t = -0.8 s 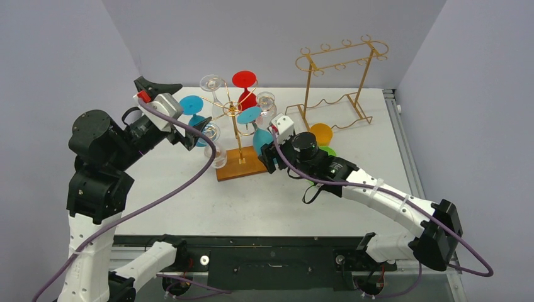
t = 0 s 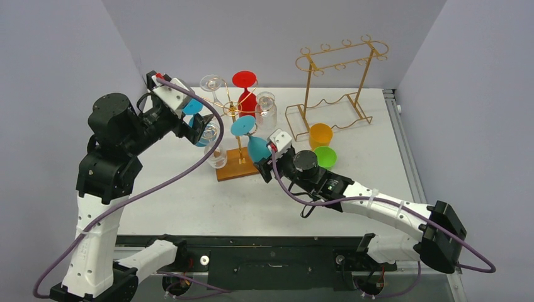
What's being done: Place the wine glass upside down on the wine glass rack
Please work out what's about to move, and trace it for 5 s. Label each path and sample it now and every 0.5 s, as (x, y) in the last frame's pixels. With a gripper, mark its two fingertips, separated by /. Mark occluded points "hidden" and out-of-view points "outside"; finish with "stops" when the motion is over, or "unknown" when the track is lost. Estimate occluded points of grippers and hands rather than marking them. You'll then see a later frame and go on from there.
robot's left gripper: (186, 87)/(214, 113) (190, 88)/(216, 112) (192, 88)/(218, 111) (193, 88)/(219, 110) (195, 88)/(220, 110) (232, 106)/(247, 134) (246, 126)/(249, 159) (251, 121)/(252, 138) (252, 124)/(252, 133) (251, 126)/(251, 130) (250, 122)/(249, 139)
robot's right gripper: (256, 162)/(270, 148) (255, 162)/(269, 149) (251, 157)/(266, 144) (253, 158)/(268, 145) (254, 157)/(270, 145) (252, 160)/(269, 147) (250, 162)/(267, 149) (248, 163)/(266, 149) (248, 163)/(266, 149) (253, 169)/(270, 154) (267, 188)/(283, 173)

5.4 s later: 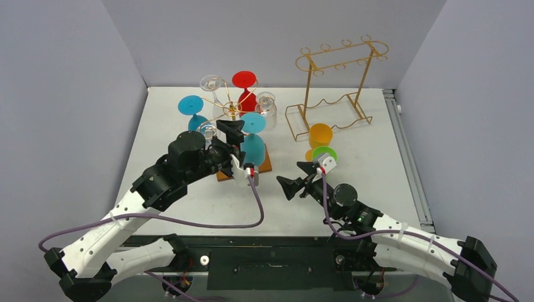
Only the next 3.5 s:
blue wine glass: (196, 122) (196, 122) (196, 122) (199, 118) (204, 113) (204, 115) (199, 118) (198, 119)
robot's left gripper: (244, 122)/(245, 151) (147, 57)/(184, 79) (140, 112)/(166, 112) (152, 145)/(178, 141) (163, 149)/(187, 146) (175, 147)/(197, 146) (178, 162)/(201, 160) (173, 156)/(197, 153)
robot's right gripper: (278, 175)/(297, 162) (320, 109)/(345, 110) (371, 116)/(394, 130) (384, 148)/(403, 166) (391, 149)/(407, 169) (382, 148)/(401, 166) (367, 148)/(390, 161) (367, 147)/(390, 159)

